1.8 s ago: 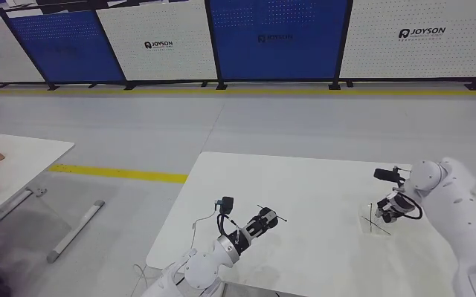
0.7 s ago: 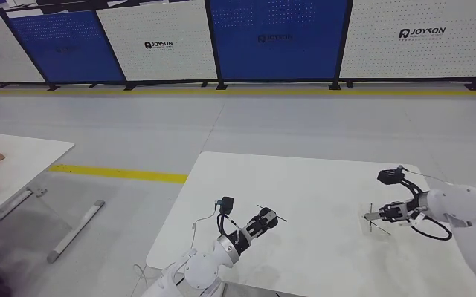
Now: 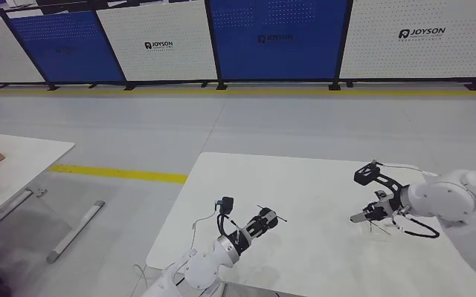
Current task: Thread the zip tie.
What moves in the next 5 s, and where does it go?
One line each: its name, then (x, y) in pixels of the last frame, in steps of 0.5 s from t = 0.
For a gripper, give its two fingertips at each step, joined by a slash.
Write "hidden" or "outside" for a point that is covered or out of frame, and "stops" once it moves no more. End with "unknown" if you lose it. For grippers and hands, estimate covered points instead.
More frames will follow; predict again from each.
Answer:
robot's right gripper: (352, 220)/(380, 200) (350, 223)/(379, 198) (348, 227)/(374, 204) (353, 223)/(380, 197) (359, 226)/(385, 198) (371, 222)/(399, 198) (377, 216)/(383, 211) (371, 221)/(378, 217) (371, 218)/(381, 215) (363, 214)/(379, 210) (359, 214)/(382, 206)

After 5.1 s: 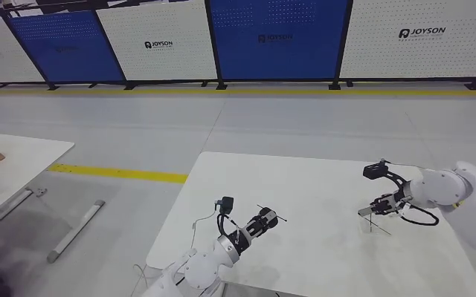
black zip tie: (371, 218) (371, 218) (371, 218) (371, 218) (371, 218) (371, 218) (371, 218) (371, 217) (371, 213) (374, 205) (380, 204)
robot's right gripper: (359, 214)/(386, 205) (351, 202)/(387, 207) (349, 200)/(388, 204) (352, 202)/(389, 205) (365, 212)/(384, 215) (366, 212)/(382, 216) (366, 212)/(377, 215) (364, 212)/(374, 214) (369, 213)/(369, 213) (370, 202)/(370, 202) (374, 198)/(374, 198)

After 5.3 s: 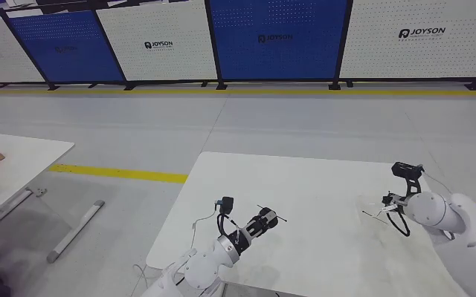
black zip tie: (272, 213) (272, 213) (272, 213) (272, 213) (272, 213) (272, 213) (272, 213) (272, 213) (273, 213) (274, 210) (275, 203)
black zip tie: (383, 204) (387, 206) (385, 206) (382, 202) (378, 198) (376, 196) (376, 195) (371, 198) (361, 205) (348, 209) (329, 210)
robot's left gripper: (275, 211)/(275, 211) (275, 211)/(275, 211) (275, 211)/(275, 211) (275, 211)/(275, 211) (275, 211)/(275, 211) (275, 211)/(275, 211) (275, 211)/(275, 211) (275, 211)/(275, 211) (275, 211)/(275, 211) (278, 202)/(278, 202) (278, 200)/(278, 200)
robot's right gripper: (385, 201)/(385, 201) (385, 204)/(385, 204) (385, 202)/(385, 202) (389, 196)/(389, 196) (388, 192)/(388, 193) (376, 190)/(377, 190) (376, 190)/(377, 190) (376, 190)/(376, 190) (357, 203)/(358, 203) (357, 203)/(358, 203) (330, 204)/(331, 204)

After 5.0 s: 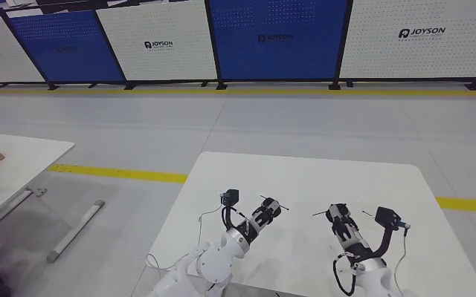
black zip tie: (329, 210) (318, 208) (319, 207) (317, 207) (312, 208) (308, 207) (306, 207) stops
robot's right gripper: (330, 204)/(331, 204) (318, 202)/(318, 202) (318, 202)/(319, 202) (317, 202)/(317, 202) (312, 202)/(312, 202) (312, 202)/(312, 202) (305, 201)/(305, 201) stops

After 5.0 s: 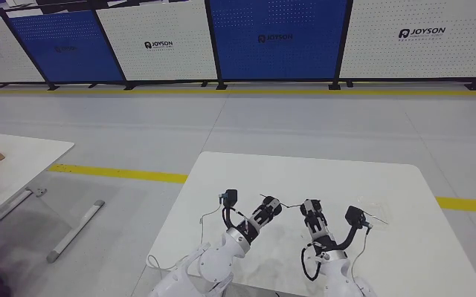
robot's right gripper: (306, 199)/(306, 199) (298, 200)/(298, 200) (305, 198)/(305, 198) (303, 198)/(303, 198) (303, 196)/(306, 201) (301, 198)/(303, 201) (299, 199)/(299, 199) (296, 200)/(296, 200) (293, 199)/(297, 204) (296, 200)/(300, 206) (298, 203)/(298, 203)

